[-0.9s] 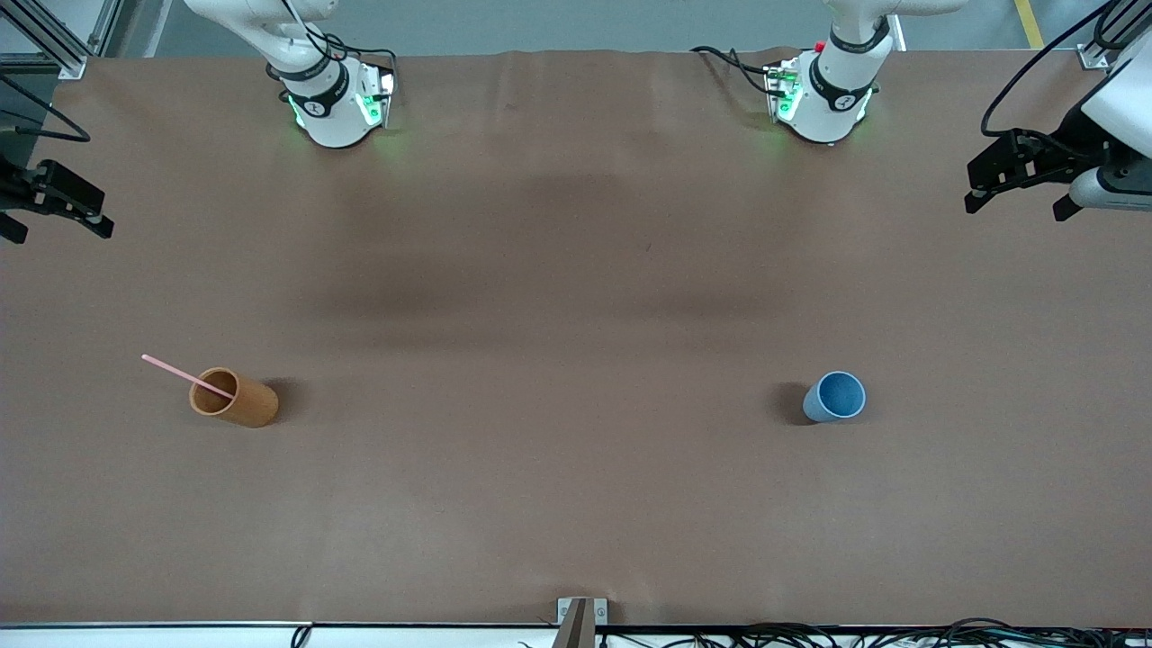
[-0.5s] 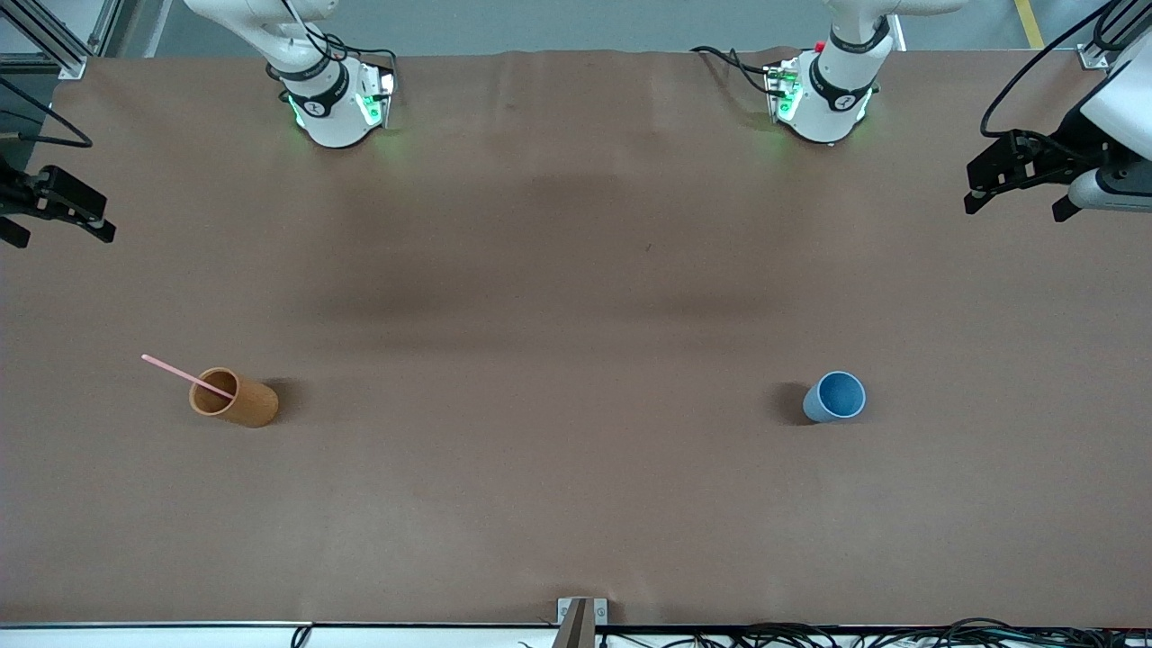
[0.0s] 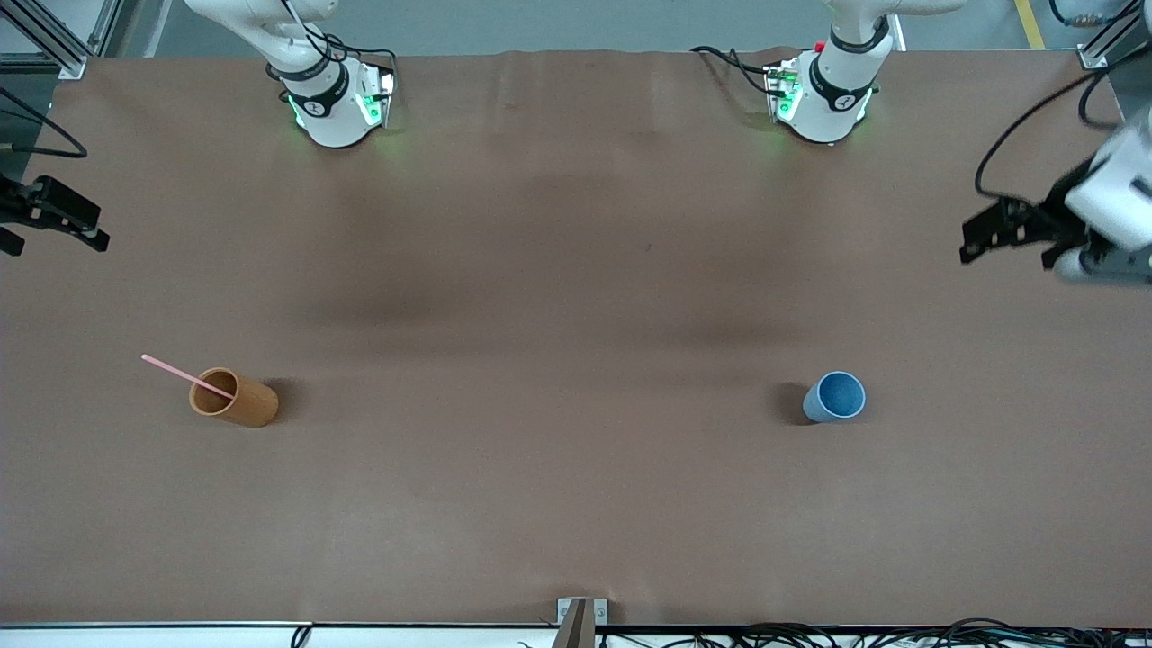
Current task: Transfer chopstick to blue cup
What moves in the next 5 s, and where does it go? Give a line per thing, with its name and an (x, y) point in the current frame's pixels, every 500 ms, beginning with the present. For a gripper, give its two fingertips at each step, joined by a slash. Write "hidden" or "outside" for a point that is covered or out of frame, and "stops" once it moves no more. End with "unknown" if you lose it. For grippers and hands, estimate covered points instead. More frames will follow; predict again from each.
pink chopstick: (203, 383) (203, 383) (203, 383) (203, 383) (203, 383) (200, 385) (184, 382) (134, 355) (168, 328) (317, 312) (431, 316)
blue cup: (833, 398) (833, 398) (833, 398) (834, 401) (835, 403) (806, 400) (728, 384) (613, 356) stops
robot's left gripper: (965, 256)/(1040, 261) (896, 376)/(955, 379) (848, 407)/(899, 407) (843, 400)/(889, 400) (847, 402)/(865, 402) (865, 411)/(868, 411) (740, 375)/(742, 375) (627, 348)/(630, 347) (618, 348)/(621, 347) (617, 352)/(626, 349) (637, 365)/(681, 349)
robot's right gripper: (24, 249)/(103, 245) (43, 304)/(96, 307) (108, 356)/(133, 357) (140, 361)/(152, 362) (150, 359)/(157, 360) (151, 361)/(154, 361) (131, 358)/(134, 359) (63, 325)/(67, 325) (114, 296)/(121, 296) (296, 264)/(303, 266) (398, 255)/(405, 257)

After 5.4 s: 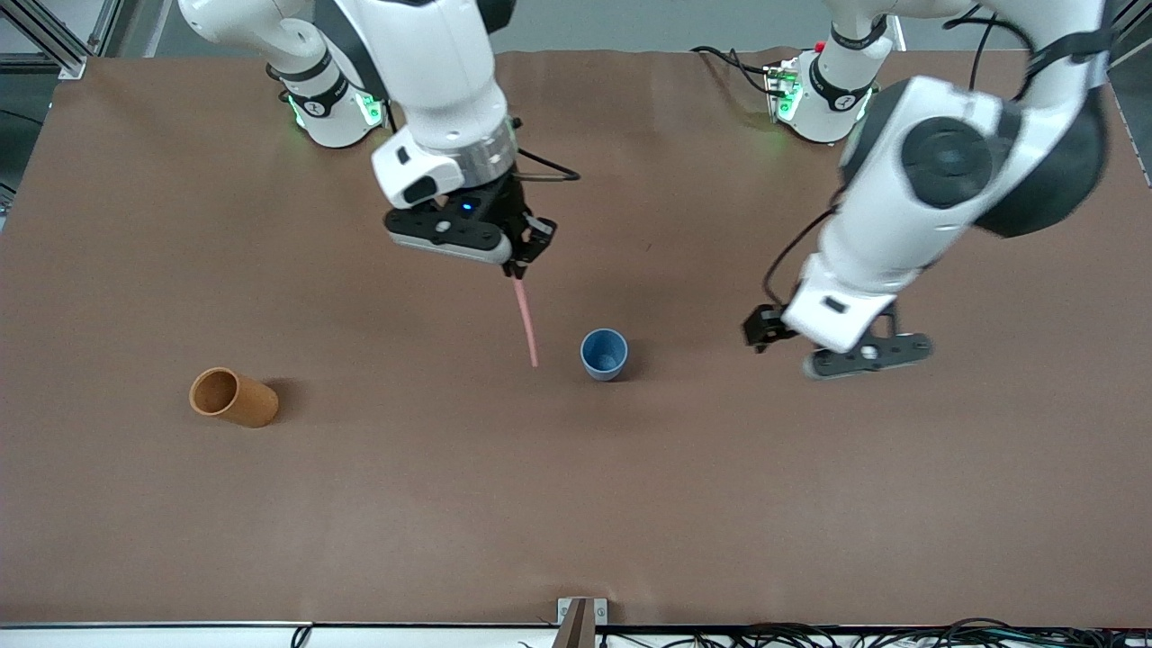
pink chopstick: (526, 319) (578, 317) (596, 318) (608, 331) (601, 334) (593, 328) stops
robot's left gripper: (758, 347)/(822, 335) (885, 302)/(959, 305) (971, 231)/(1052, 238) (964, 227)/(1044, 234) stops
robot's right gripper: (512, 272)/(518, 274) (569, 278)/(575, 279) (591, 281)/(597, 282) (605, 306)/(611, 307) (569, 304)/(617, 312) (364, 282)/(431, 299) (142, 260)/(209, 279) (88, 191)/(158, 207) (16, 193)/(91, 202) (7, 216)/(85, 224) (27, 216)/(106, 218)

